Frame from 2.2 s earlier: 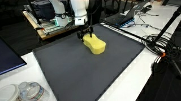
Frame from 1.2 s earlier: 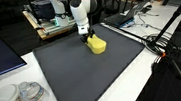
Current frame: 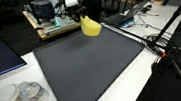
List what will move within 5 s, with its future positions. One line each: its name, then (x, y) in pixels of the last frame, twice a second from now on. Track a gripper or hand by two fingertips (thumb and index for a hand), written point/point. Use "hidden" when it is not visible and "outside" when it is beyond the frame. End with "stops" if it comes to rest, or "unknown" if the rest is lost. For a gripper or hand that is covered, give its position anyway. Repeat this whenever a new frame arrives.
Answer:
yellow sponge: (89, 26) (87, 7) hidden hidden hidden hidden hidden hidden hidden hidden hidden
gripper: (82, 24)/(83, 23) (76, 2)/(78, 1) outside outside outside outside outside outside outside outside outside

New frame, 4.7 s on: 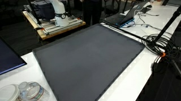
operator's hand: (83, 1)/(81, 2) outside outside outside outside (79, 2)/(78, 6) (81, 1)/(80, 3) (83, 0)/(81, 1) outside outside outside
gripper: outside outside outside outside outside outside outside outside (64, 0)/outside (70, 8)/(74, 6) (73, 17)/(76, 14)

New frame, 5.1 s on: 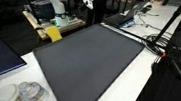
gripper: (73, 17)/(76, 15) (72, 21)/(74, 18) (71, 23)/(74, 19) (63, 26)/(67, 20) (54, 28)/(60, 22) (54, 29)/(59, 22) (43, 33)/(50, 26) (36, 35)/(43, 30) (35, 36)/(40, 31) (37, 34)/(42, 28) (39, 33)/(44, 28)

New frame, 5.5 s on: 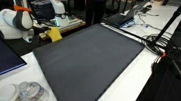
yellow sponge: (55, 36) (56, 36) (57, 35) (54, 32) (51, 29) (55, 20) (58, 11) hidden hidden hidden hidden
gripper: (44, 31)/(50, 29) (48, 32)/(53, 32) (50, 32)/(52, 32) (50, 30)/(50, 30) (45, 24)/(45, 24) (43, 14)/(44, 14) (49, 2)/(49, 2) outside outside outside outside

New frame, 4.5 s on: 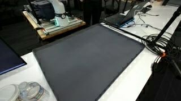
yellow sponge: hidden hidden hidden (87, 31) (86, 38) (87, 39) (86, 38) stops

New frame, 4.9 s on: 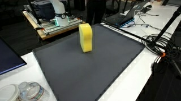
gripper: outside outside outside/(106, 2) (105, 8)/(102, 13) (109, 18)/(105, 20) (112, 23)/(107, 25) (111, 21)/(108, 21) (105, 12)/(104, 12) (88, 3)/(93, 5) (69, 2)/(80, 4) (65, 2)/(76, 4)

